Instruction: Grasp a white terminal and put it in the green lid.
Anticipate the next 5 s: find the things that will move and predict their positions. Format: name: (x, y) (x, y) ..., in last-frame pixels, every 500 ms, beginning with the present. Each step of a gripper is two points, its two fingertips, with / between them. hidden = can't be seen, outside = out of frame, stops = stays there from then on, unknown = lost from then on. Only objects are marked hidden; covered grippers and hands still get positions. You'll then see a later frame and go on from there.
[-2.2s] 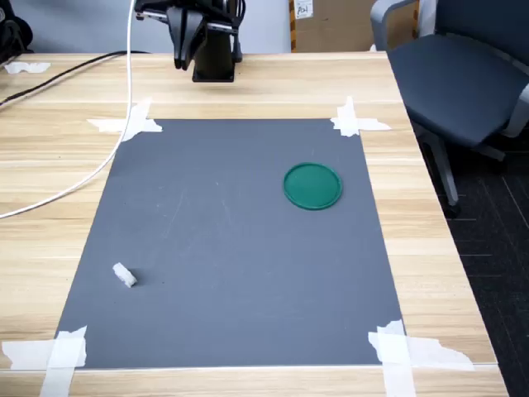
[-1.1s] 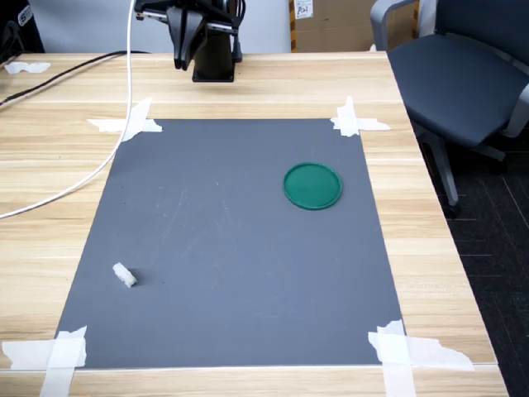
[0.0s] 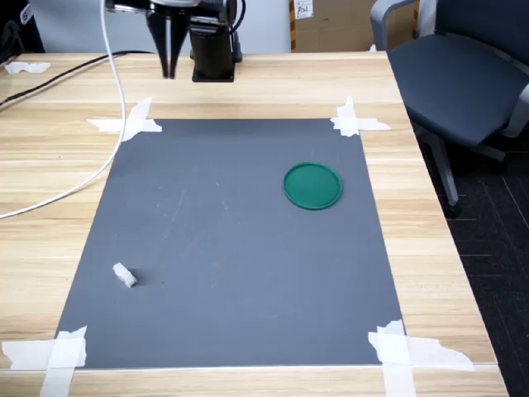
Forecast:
gripper: (167, 80)/(167, 80) (109, 111)/(109, 111) (83, 151)/(83, 151) (97, 179)/(97, 179) (91, 190)/(56, 214) (125, 212)/(76, 248) (134, 236)/(92, 270) (149, 253)/(110, 286) (134, 265)/(115, 280) (127, 269)/(120, 275) (79, 249)/(68, 256)

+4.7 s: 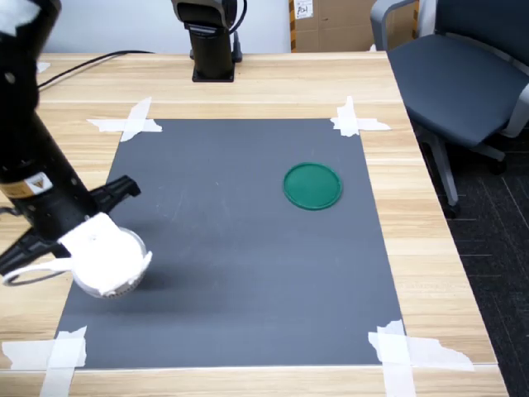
white terminal: hidden (93, 229) (194, 200) (279, 167) (302, 165) (310, 170) (307, 175) stops
gripper: (113, 267)/(105, 273) (81, 228)/(70, 234) (196, 194)/(189, 200) (281, 157)/(278, 164) (301, 159)/(299, 165) (310, 162)/(308, 168) (311, 166)/(310, 174) (315, 156)/(310, 179) (261, 141)/(257, 142) (188, 67)/(188, 67) (162, 48)/(162, 48)

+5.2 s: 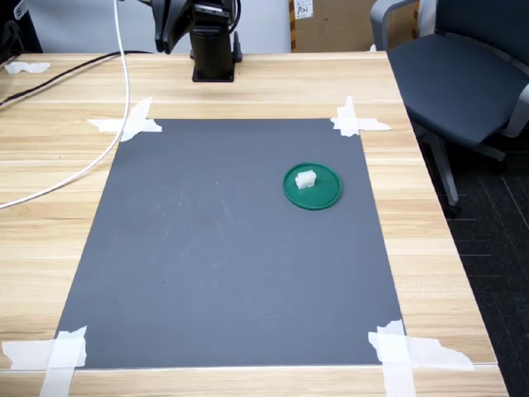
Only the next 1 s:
gripper: (169, 51)/(168, 51) (181, 55)/(181, 55) (180, 40)/(179, 40)

